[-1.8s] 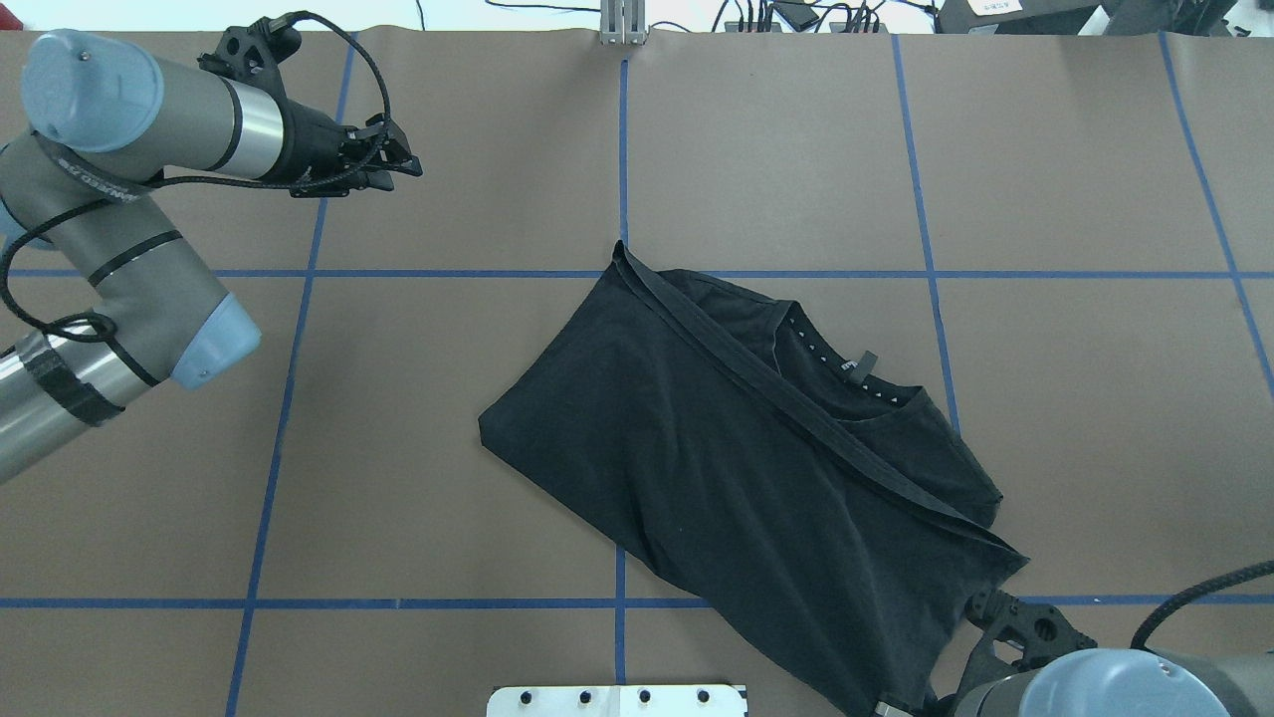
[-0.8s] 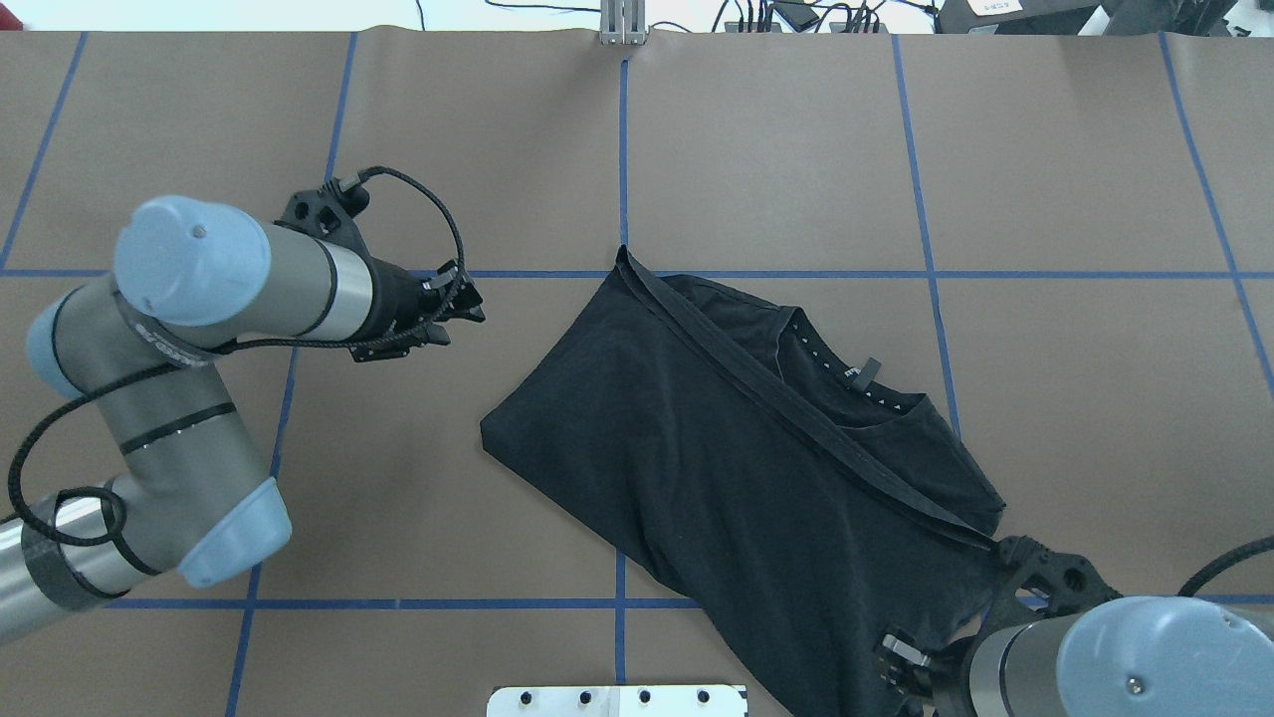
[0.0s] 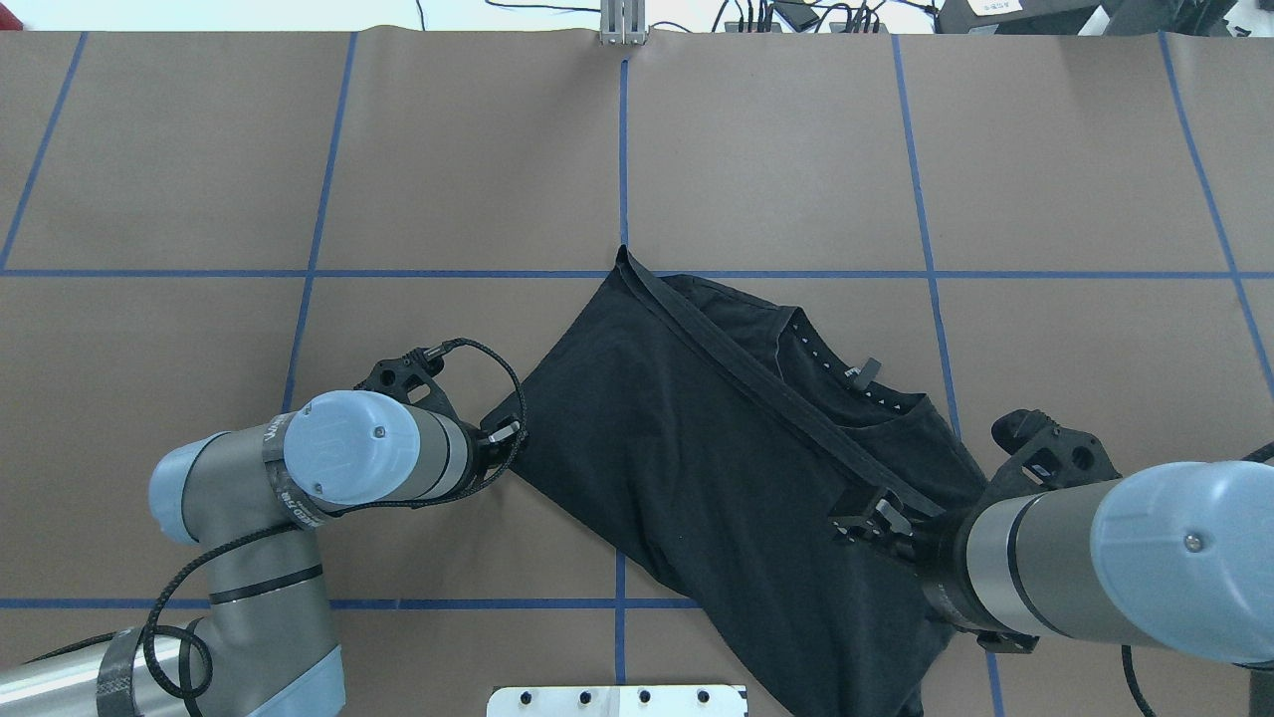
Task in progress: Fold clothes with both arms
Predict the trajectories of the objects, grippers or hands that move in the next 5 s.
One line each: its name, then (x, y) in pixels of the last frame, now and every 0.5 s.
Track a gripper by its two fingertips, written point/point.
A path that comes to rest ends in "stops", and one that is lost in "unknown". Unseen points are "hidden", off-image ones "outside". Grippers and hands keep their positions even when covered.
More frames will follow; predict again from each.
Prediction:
black t-shirt: (752, 478) (752, 478) (752, 478) (748, 476) (731, 466) (674, 429) (604, 368) (574, 338) (565, 327) stops
robot's left gripper: (480, 473)/(511, 453) (481, 449)/(512, 431) (477, 443)/(507, 425) (479, 442)/(504, 428) (485, 412)/(486, 411) (425, 307)/(426, 307) (402, 174)/(403, 174) (430, 102)/(433, 102) (372, 98)/(433, 89) (308, 143)/(374, 133) (297, 151)/(363, 140)
robot's right gripper: (845, 538)/(929, 607) (846, 539)/(930, 608) (846, 539)/(930, 607) (847, 537)/(930, 605) (847, 537)/(930, 605) (848, 530)/(931, 598) (854, 500)/(934, 569) (820, 471)/(896, 537) (730, 439)/(800, 500) (664, 445)/(743, 472) (645, 464)/(708, 452)

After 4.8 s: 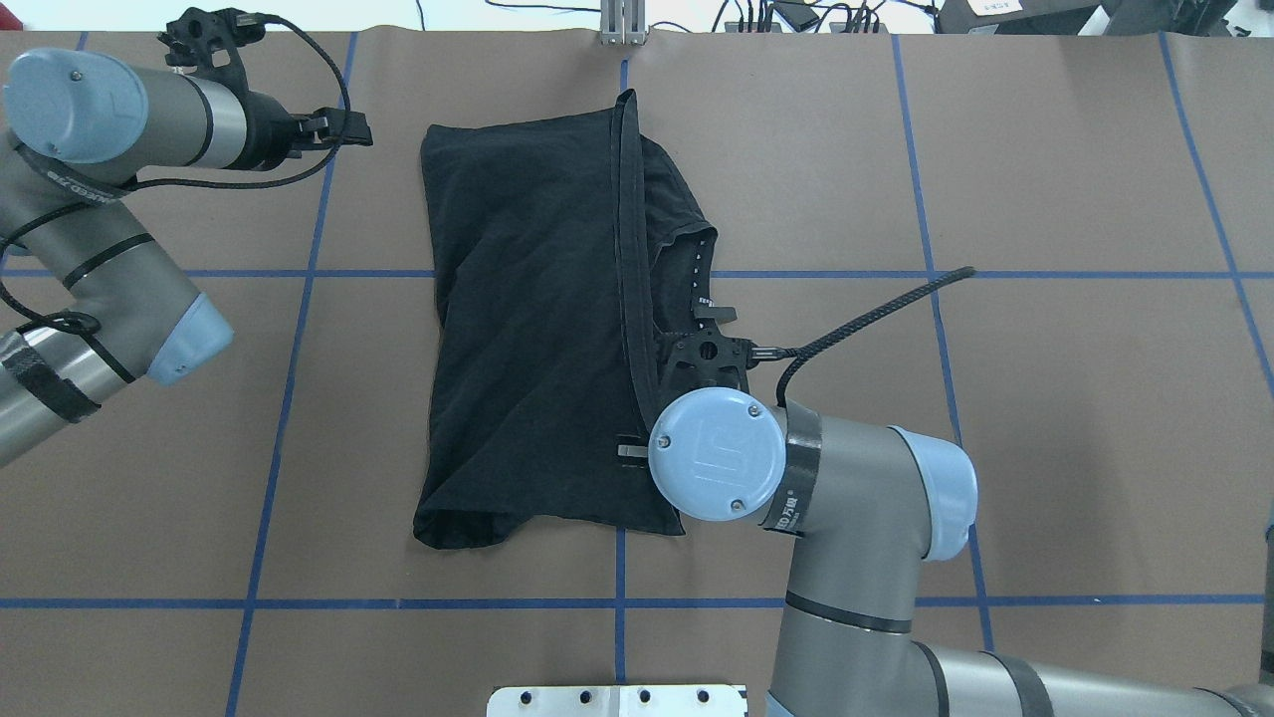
robot's right gripper: (648, 461)/(721, 458) (647, 465)/(691, 450) (651, 470)/(691, 452) (639, 470)/(677, 452) (658, 462)/(659, 462) (665, 447)/(666, 447) (714, 480)/(715, 480) (698, 485)/(729, 480) (666, 465)/(743, 467) (675, 436)/(732, 485) (683, 448)/(733, 503)

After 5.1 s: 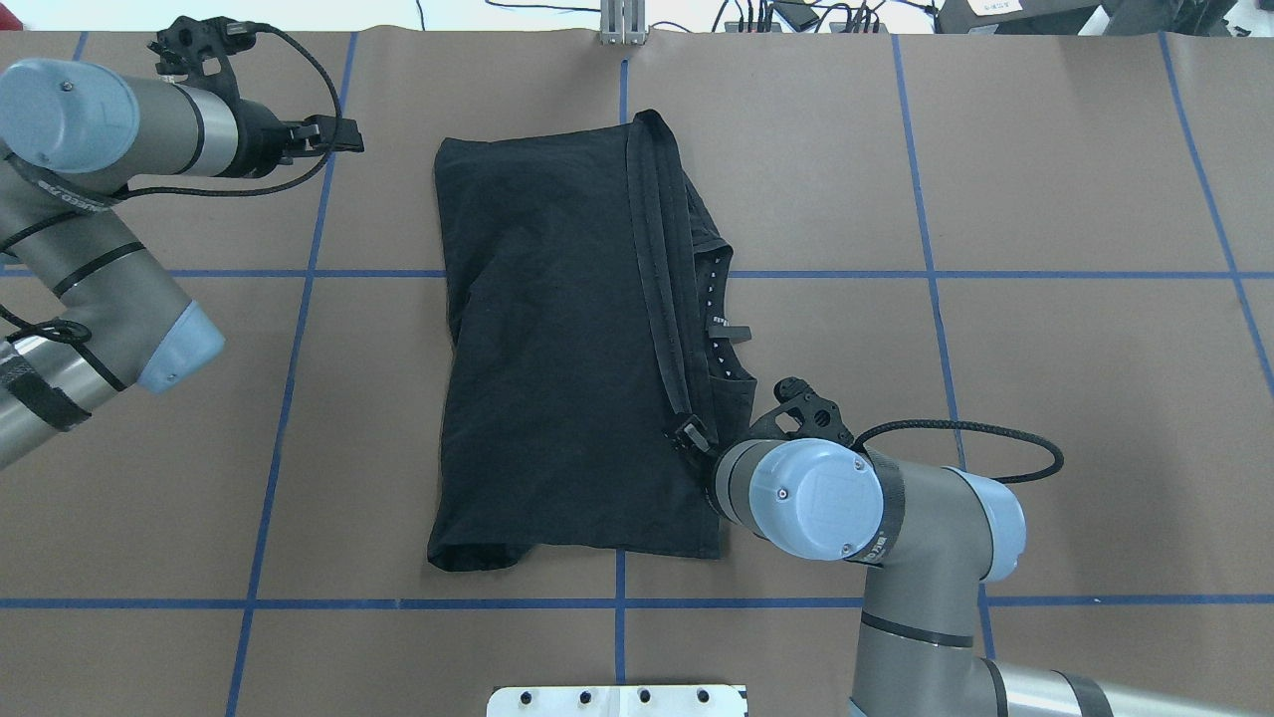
black t-shirt: (581, 347) (581, 347) (581, 347) (581, 347) (583, 348) (591, 356) (597, 364) stops
robot's left gripper: (292, 154)/(358, 144) (292, 154)/(358, 143) (293, 153)/(359, 142) (293, 151)/(359, 140) (294, 150)/(360, 139) (338, 180)/(399, 152) (378, 322)/(432, 281) (399, 482)/(451, 440) (424, 558)/(474, 525) (431, 587)/(483, 555) (438, 595)/(483, 569)
robot's right gripper: (682, 452)/(733, 506) (688, 464)/(737, 516) (694, 466)/(734, 509) (699, 472)/(728, 503) (713, 488)/(714, 489) (722, 490)/(724, 491) (730, 510)/(731, 511) stops

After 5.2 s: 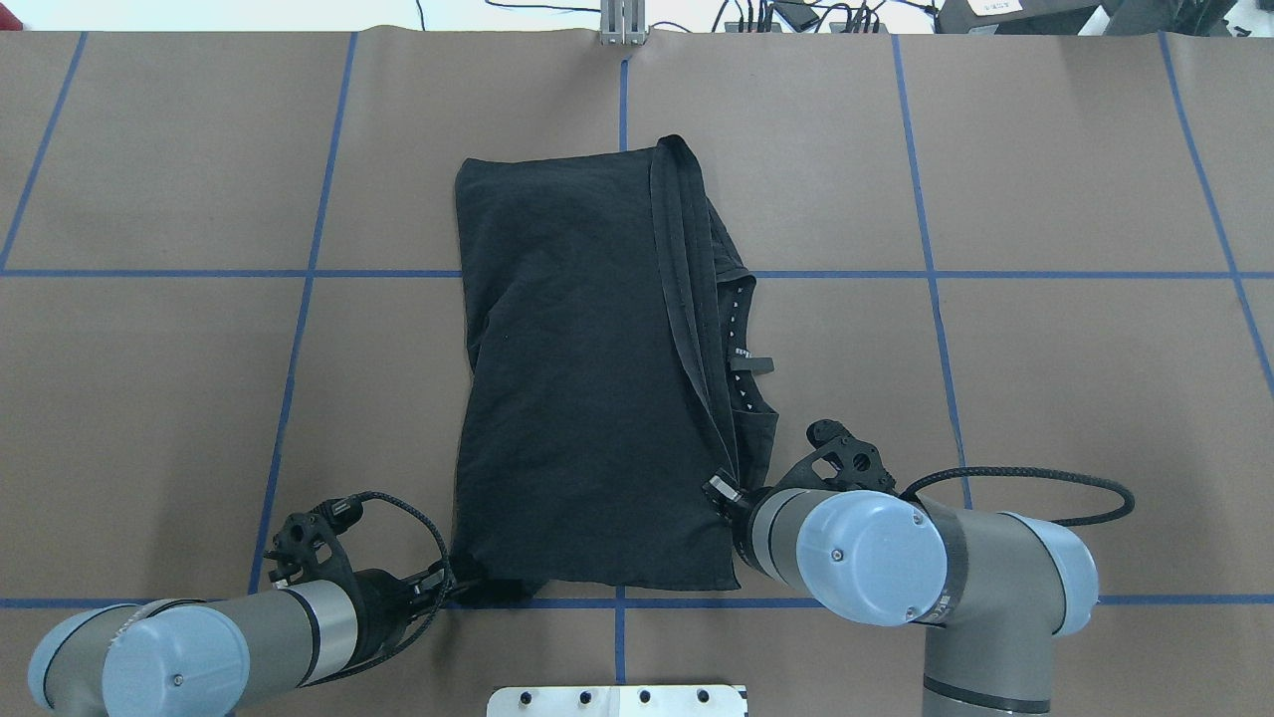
black t-shirt: (601, 372) (606, 385) (616, 413) (624, 422) (631, 415) (632, 390) (629, 367) (626, 332) stops
robot's left gripper: (443, 598)/(484, 573) (468, 586)/(469, 585) (447, 590)/(449, 590) (455, 602)/(456, 601) (481, 476)/(482, 475) (505, 333)/(506, 332) (485, 271)/(486, 270) (467, 190)/(480, 179) (434, 176)/(483, 138) (388, 173)/(445, 147) (196, 164)/(261, 173)
robot's right gripper: (732, 520)/(734, 521) (732, 520)/(733, 521) (745, 538)/(746, 539) (768, 585)/(770, 587) (782, 510)/(784, 512) (735, 372)/(736, 373) (725, 274)/(726, 276) (700, 193)/(714, 209) (680, 133)/(724, 177) (755, 102)/(808, 148) (965, 115)/(1036, 132)

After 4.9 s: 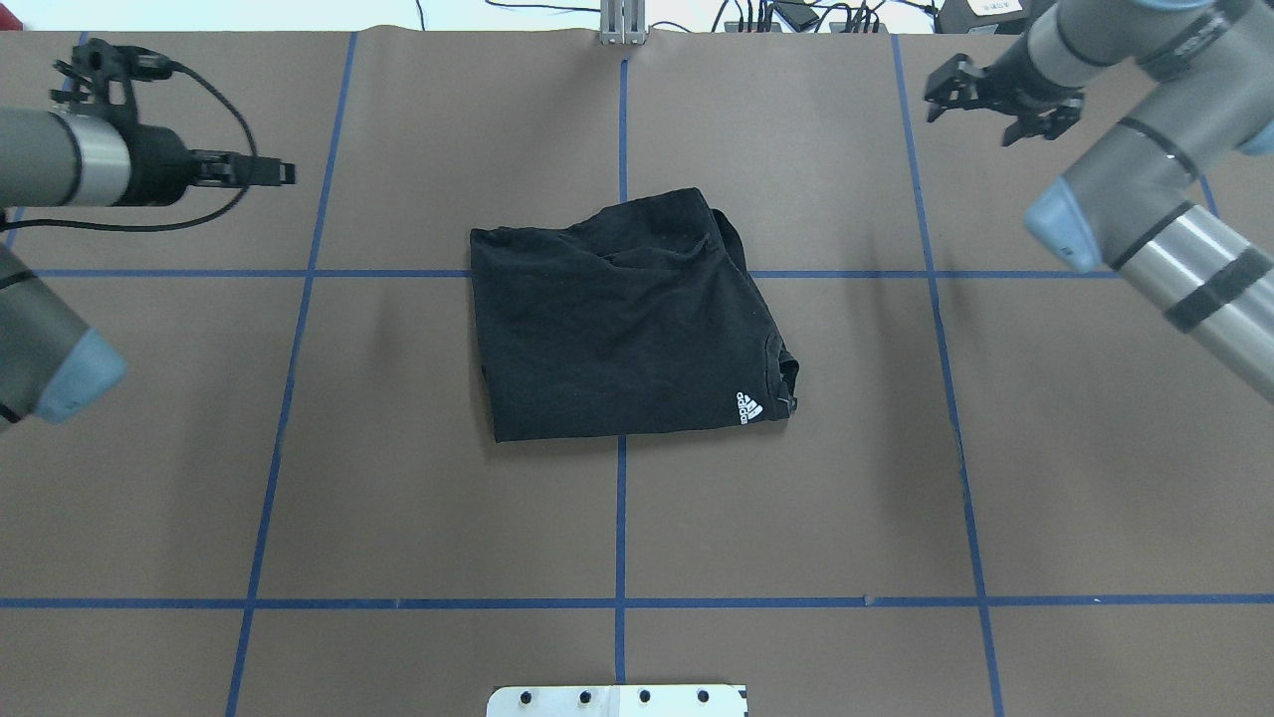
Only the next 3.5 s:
robot's left gripper: (223, 168)/(287, 173) outside/(38, 138) outside outside outside outside outside outside
robot's right gripper: (937, 117)/(1006, 138) (1158, 94)/(1243, 87) (1264, 163)/outside outside outside outside outside outside

